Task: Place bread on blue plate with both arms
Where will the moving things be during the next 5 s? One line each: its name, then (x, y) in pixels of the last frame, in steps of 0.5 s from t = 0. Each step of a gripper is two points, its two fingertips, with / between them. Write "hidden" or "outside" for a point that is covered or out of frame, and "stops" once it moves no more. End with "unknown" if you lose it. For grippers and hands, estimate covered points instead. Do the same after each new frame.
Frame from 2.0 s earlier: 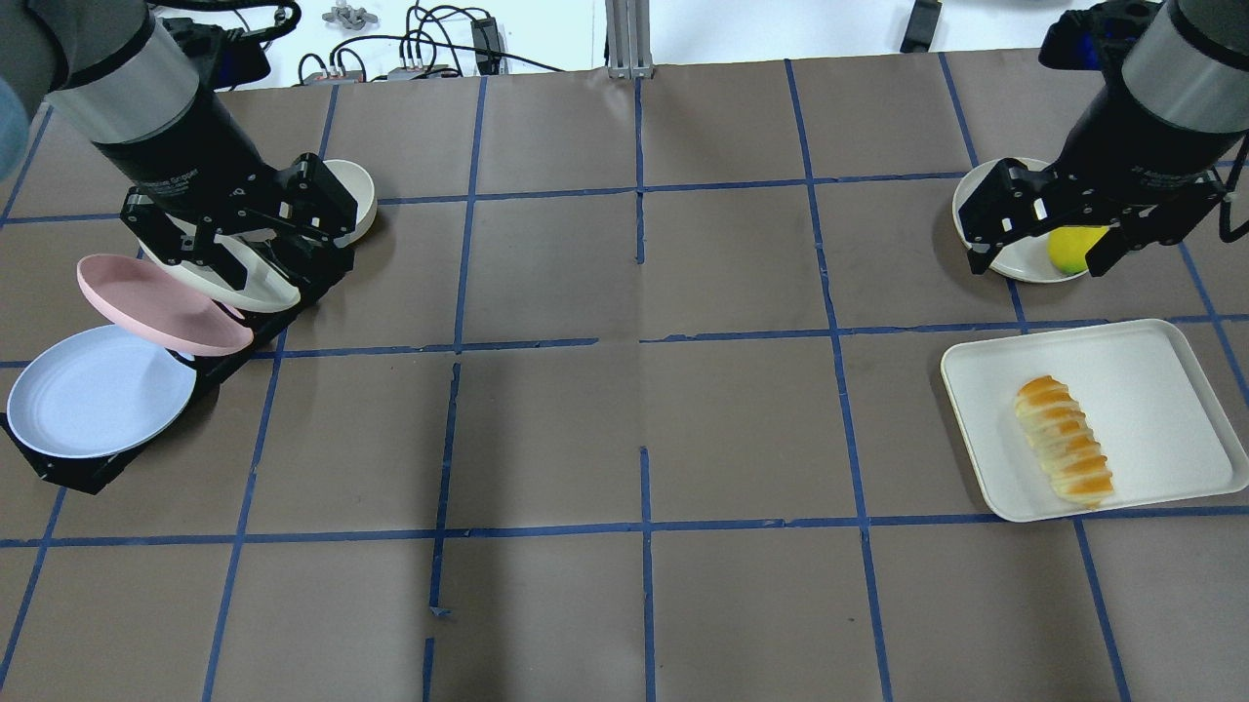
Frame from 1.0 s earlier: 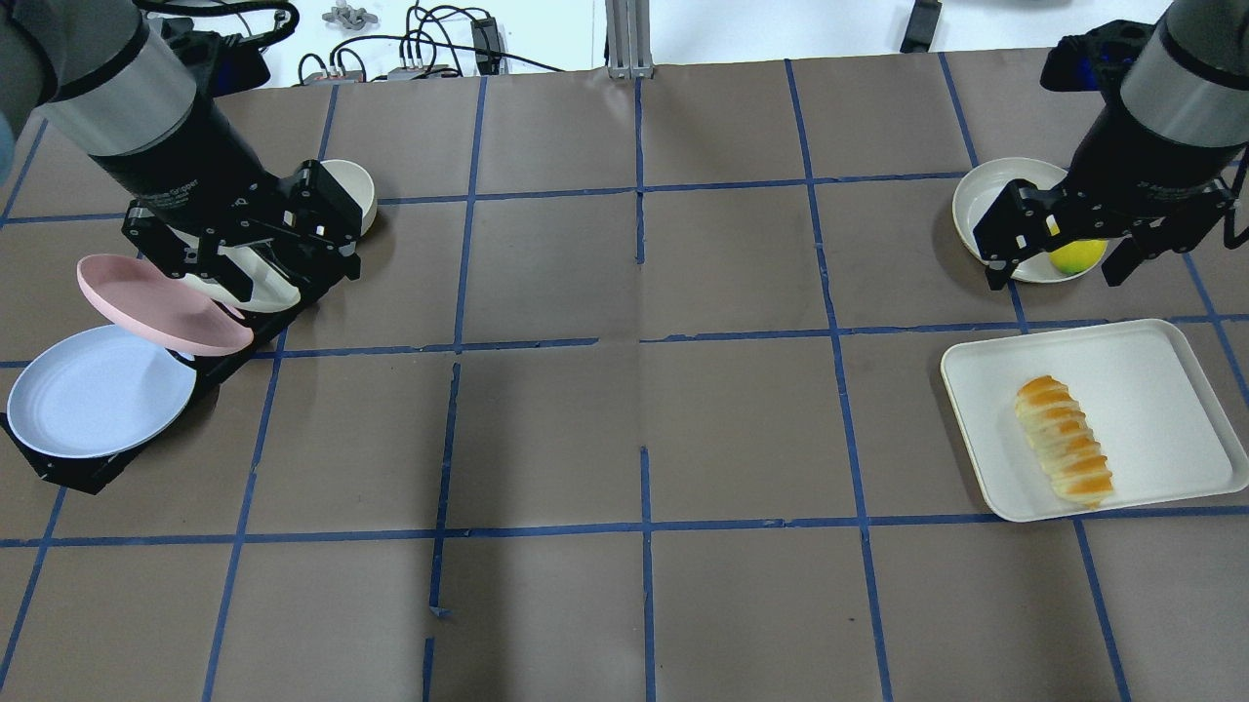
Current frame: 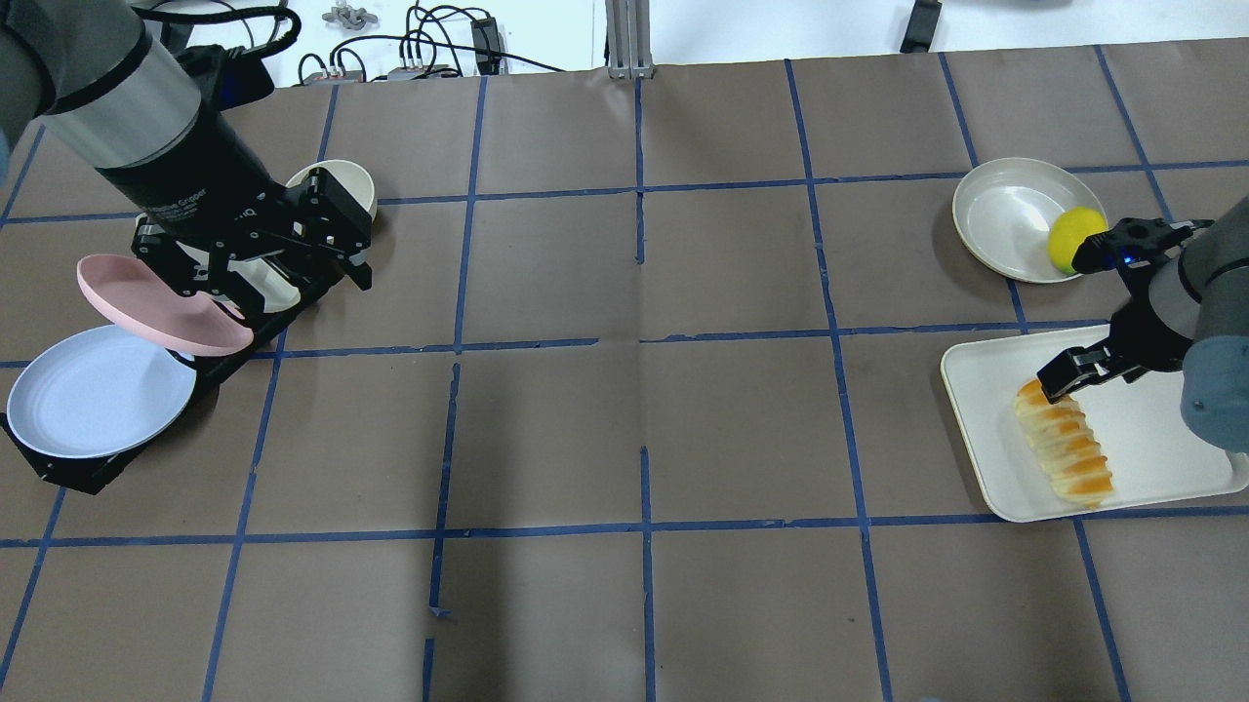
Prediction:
robot's left gripper: (266, 308)/(363, 282) (196, 305)/(296, 305) (166, 303)/(263, 310) (83, 313)/(170, 338) outside/(53, 377) outside outside outside/(12, 339) (43, 294)/(70, 322) (65, 312)/(89, 338) (59, 327)/(82, 351)
robot's right gripper: (1051, 392)/(1123, 374) (1060, 420)/(1127, 411) (1042, 437)/(1104, 431) (1040, 431)/(1101, 425) (1033, 435)/(1093, 430) (1035, 435)/(1097, 432) (1034, 440)/(1098, 439) (1036, 435)/(1100, 434) (1035, 432)/(1095, 431) (1029, 433)/(1088, 432) (1044, 434)/(1067, 433)

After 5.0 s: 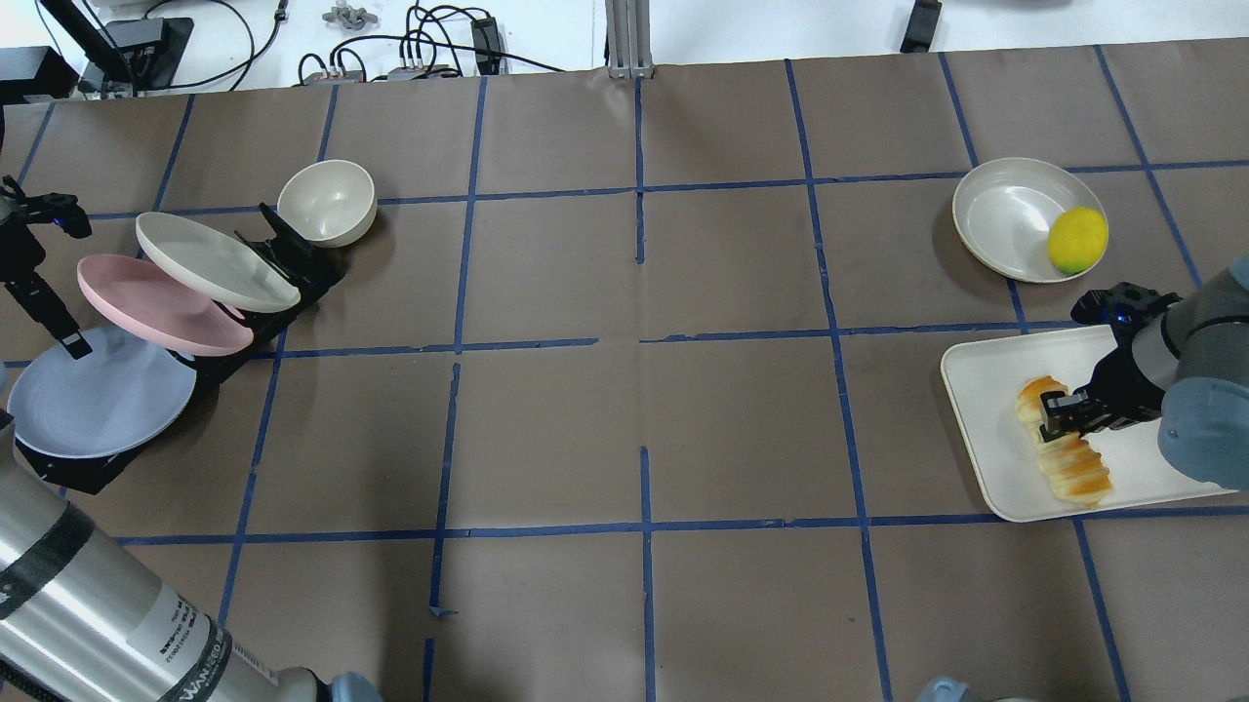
bread loaf: (1064, 439) (1067, 433) (1073, 410) (1020, 365) (965, 343) (921, 354) (915, 344) (912, 302) (873, 295) (867, 296) (861, 298)
blue plate: (100, 390) (97, 389) (81, 384) (67, 388) (48, 391) (87, 372) (338, 299) (541, 300) (647, 322) (652, 344) (657, 367)
robot's left gripper: (59, 328)/(82, 353) (63, 340)/(83, 362) (68, 356)/(81, 369) (47, 349)/(50, 352) outside outside (270, 268)/(273, 268) (469, 293)/(472, 292) (573, 327)/(575, 326) (531, 332)/(566, 328) (382, 292)/(454, 298)
robot's right gripper: (1046, 434)/(1066, 433) (1054, 431)/(1062, 431) (1062, 404)/(1071, 404) (1031, 340)/(1041, 340) (943, 322)/(953, 322) (909, 332)/(919, 332) (902, 326)/(912, 326) (899, 275)/(910, 275) (858, 283)/(869, 282) stops

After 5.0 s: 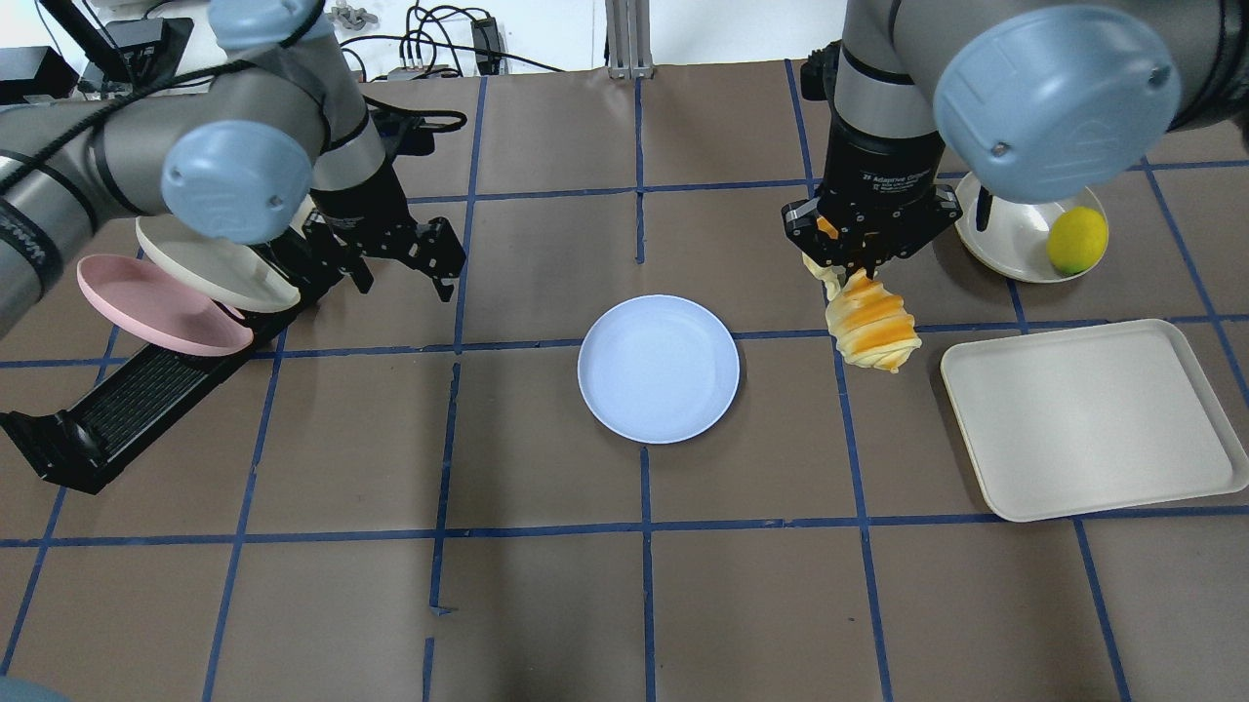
bread loaf: (861, 298) (737, 309) (671, 302) (664, 340) (655, 359) (651, 361) stops
robot's left gripper: (373, 288)/(447, 295) (268, 248)/(357, 261) (242, 247)/(337, 260) (233, 256)/(327, 269) (219, 262)/(312, 275) (226, 277)/(322, 280) (241, 290)/(336, 284) stops
robot's right gripper: (846, 286)/(857, 285) (732, 294)/(741, 292) (660, 282)/(669, 280) (661, 326)/(669, 324) (661, 345)/(668, 343) (633, 356)/(679, 345) (629, 346)/(699, 329) (689, 255)/(770, 237) (822, 172)/(915, 153) (893, 211)/(999, 199) (888, 236)/(999, 230)

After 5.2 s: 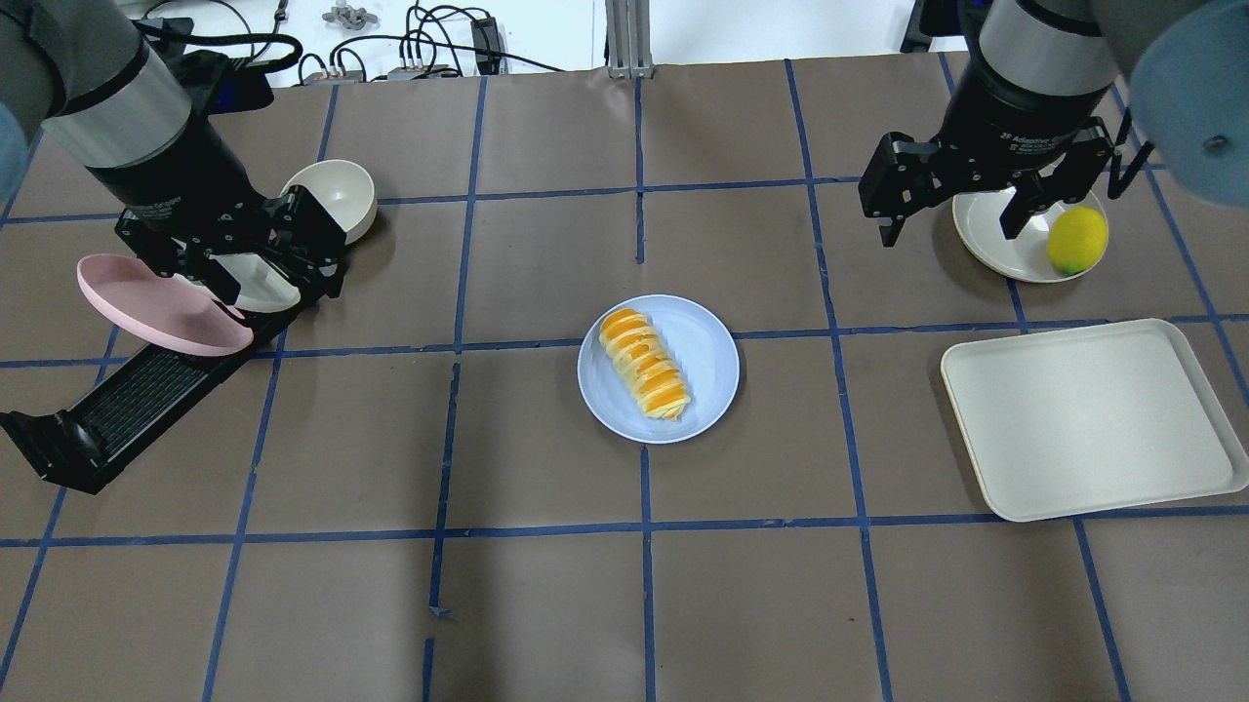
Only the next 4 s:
robot's left gripper: (240, 297)/(334, 290) (251, 307)/(342, 301) (303, 295)/(388, 292) (303, 284)/(392, 284) (280, 286)/(375, 285) (254, 261)/(349, 257) (241, 261)/(335, 254) stops
robot's right gripper: (889, 237)/(1000, 231) (891, 239)/(1003, 233) (890, 245)/(1001, 239) (889, 247)/(1000, 241) (889, 247)/(999, 241) (887, 248)/(998, 242) (888, 250)/(998, 244) (851, 281)/(951, 272) (716, 342)/(797, 319)

